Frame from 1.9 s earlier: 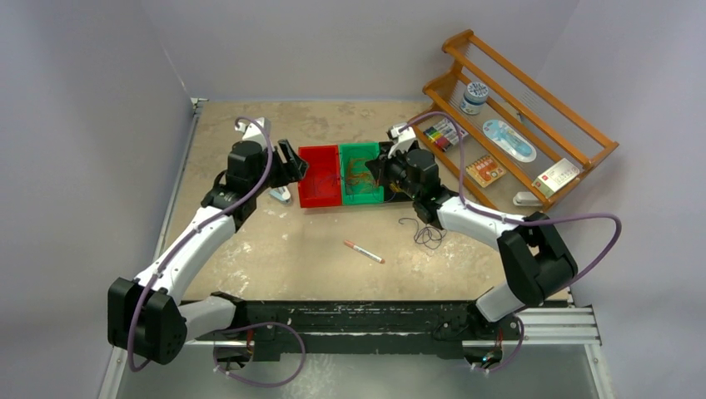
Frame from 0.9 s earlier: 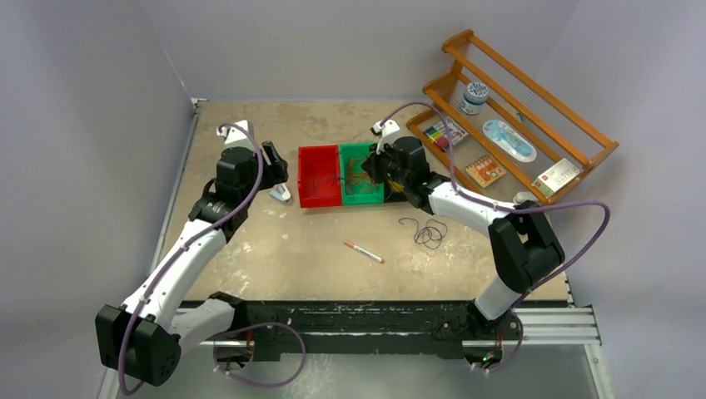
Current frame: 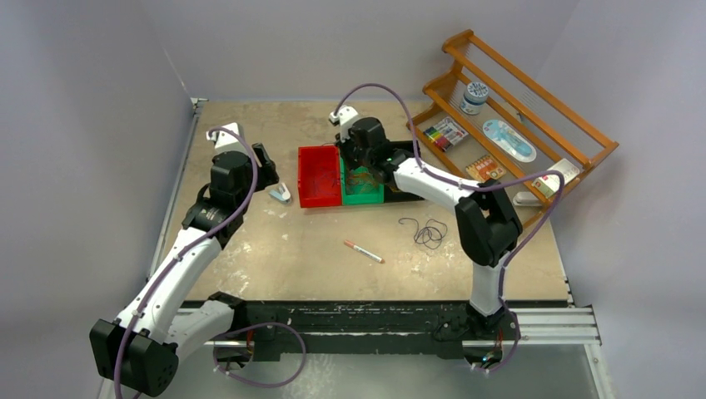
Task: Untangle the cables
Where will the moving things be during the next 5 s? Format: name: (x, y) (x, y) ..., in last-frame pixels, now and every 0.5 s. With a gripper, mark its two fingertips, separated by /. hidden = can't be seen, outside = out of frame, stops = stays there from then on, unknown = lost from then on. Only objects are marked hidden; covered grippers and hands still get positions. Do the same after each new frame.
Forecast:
thin purple cable: (339, 159) (323, 159) (316, 163) (318, 174) (319, 180) stops
robot's left gripper: (250, 169)/(272, 163) (249, 169)/(272, 163) (248, 169)/(271, 163) (250, 171)/(272, 165) (249, 171)/(272, 165) (249, 171)/(272, 165) (249, 171)/(272, 164) (250, 171)/(272, 165) (253, 172)/(275, 166) (262, 173)/(284, 168) (284, 173)/(303, 170)
robot's right gripper: (342, 153)/(342, 153) (323, 135)/(323, 135) (320, 139)/(320, 139) (330, 163)/(330, 163) (327, 165)/(327, 165) (327, 164)/(327, 164) (323, 167)/(324, 167) (314, 159)/(322, 155) (321, 169)/(333, 161) (330, 164)/(346, 154) (358, 179)/(374, 172)

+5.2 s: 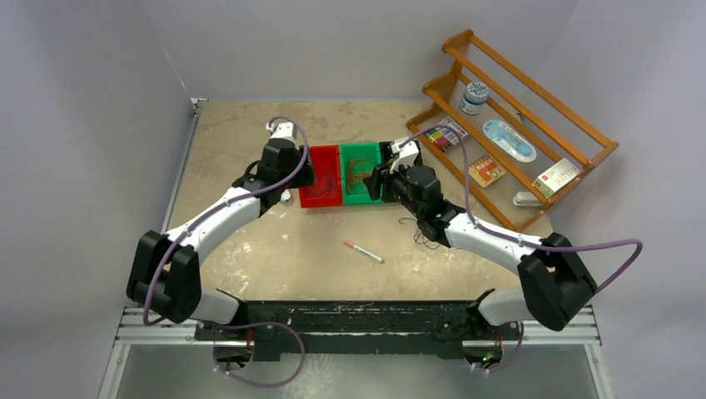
thin purple cable: (426, 234) (426, 234) (426, 234) (426, 234) (407, 228) (387, 222) (373, 217) (366, 214) (359, 209) (354, 203) (350, 199)
robot's left gripper: (295, 174)/(313, 172) (311, 177)/(326, 177) (304, 168)/(319, 168) (302, 170)/(318, 170) (299, 171)/(314, 170) (314, 194)/(328, 192) (328, 197)/(340, 197) (329, 197)/(342, 199) (326, 191)/(341, 194) (336, 193)/(347, 197) (345, 198)/(348, 200)
robot's right gripper: (363, 178)/(379, 172) (384, 176)/(399, 174) (409, 206)/(430, 210) (412, 224)/(431, 229) (418, 229)/(420, 229) (390, 215)/(390, 215) (370, 205)/(370, 205) (364, 207)/(364, 207) (360, 196)/(360, 196) (357, 191)/(357, 191) (351, 185)/(351, 185)

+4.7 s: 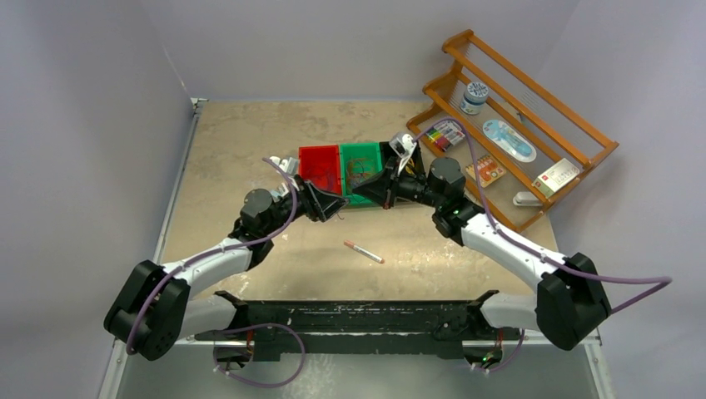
thin purple cable: (352, 201) (349, 198) (339, 193) (336, 195) (341, 197) (341, 193) (335, 187) (336, 180) (334, 167) (323, 159) (314, 180)
robot's left gripper: (340, 194)/(349, 199) (345, 196)/(346, 197) (340, 180)/(341, 181) (338, 177)/(339, 178) (337, 177)/(338, 177) (336, 168)/(337, 168) (333, 143)/(334, 144) (324, 115)/(325, 116) (295, 88)/(297, 88) (241, 81)/(243, 81) (273, 109)/(274, 109)
robot's right gripper: (353, 188)/(353, 188) (355, 180)/(355, 180) (389, 186)/(405, 183) (366, 195)/(380, 175) (331, 197)/(338, 173) (329, 183)/(331, 178) (336, 194)/(337, 193) (349, 210)/(349, 210) (365, 218)/(365, 218) (373, 221)/(373, 221) (366, 228)/(369, 227)

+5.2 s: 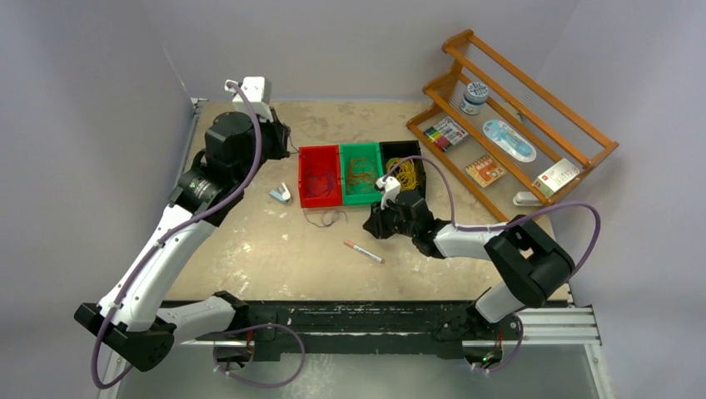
thin purple cable: (312, 197) (300, 196) (302, 197) (302, 197) (303, 198) (303, 199) (306, 198) (315, 191) (329, 180) (340, 170) (350, 159)
robot's left gripper: (287, 127)/(289, 127) (292, 130)/(293, 130) (294, 137)/(295, 137) (295, 138)/(296, 138) (295, 138)/(296, 138) (294, 140)/(296, 140) (289, 139)/(290, 139) (244, 139)/(245, 139) (186, 133)/(188, 132) (173, 131)/(175, 131) (271, 136)/(272, 136)
robot's right gripper: (364, 225)/(367, 223) (359, 220)/(365, 216) (333, 204)/(344, 199) (319, 210)/(330, 206) (316, 208)/(325, 206) (316, 210)/(320, 209) (325, 211)/(325, 211) (372, 199)/(372, 199) (417, 189)/(417, 189) (423, 184)/(423, 184) (413, 161)/(413, 161)

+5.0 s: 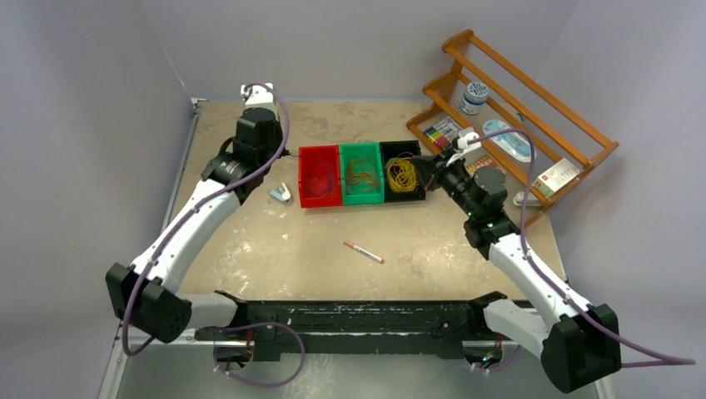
thin purple cable: (351, 159) (354, 156) (354, 152) (340, 150) (326, 147) (317, 149) (309, 150) (307, 155) (315, 160) (318, 174) (318, 176)
robot's left gripper: (276, 136)/(277, 136) (308, 146)/(309, 146) (308, 158)/(312, 157) (296, 157)/(308, 153) (277, 157)/(289, 151) (261, 174)/(274, 168) (256, 180)/(269, 173) (257, 181)/(270, 174) (268, 184)/(281, 177) (273, 184)/(287, 178) (275, 185)/(288, 179)
robot's right gripper: (413, 157)/(413, 157) (408, 129)/(408, 129) (398, 128)/(398, 128) (362, 122)/(362, 122) (340, 91)/(340, 91) (300, 72)/(300, 72) (288, 78)/(288, 78) (308, 113)/(308, 113) (324, 122)/(324, 122) (324, 150)/(324, 150) (315, 157)/(315, 157)

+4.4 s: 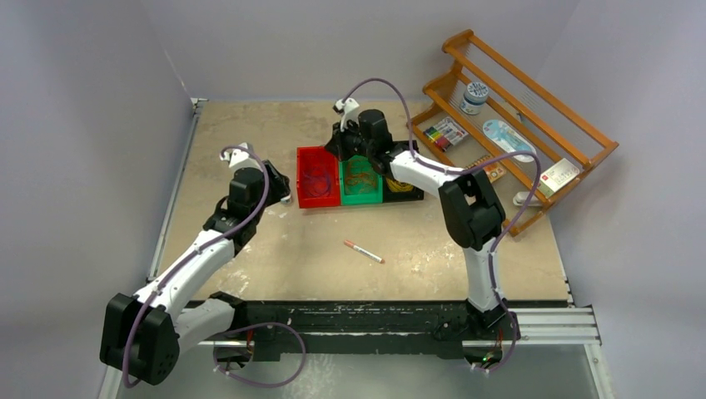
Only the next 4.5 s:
robot's left gripper: (273, 184)/(286, 178) (275, 185)/(288, 179) (276, 186)/(289, 180) (277, 187)/(290, 182) (277, 185)/(290, 180) (258, 179)/(272, 173) (255, 183)/(270, 176) (254, 183)/(270, 177) (249, 180)/(270, 171) (237, 195)/(257, 183)
robot's right gripper: (325, 147)/(325, 147) (314, 156)/(314, 156) (318, 155)/(319, 154) (316, 151)/(324, 145) (313, 158)/(322, 146) (309, 180)/(316, 168) (309, 171)/(311, 167) (319, 171)/(327, 160) (392, 148)/(418, 141) (439, 169)/(474, 171)

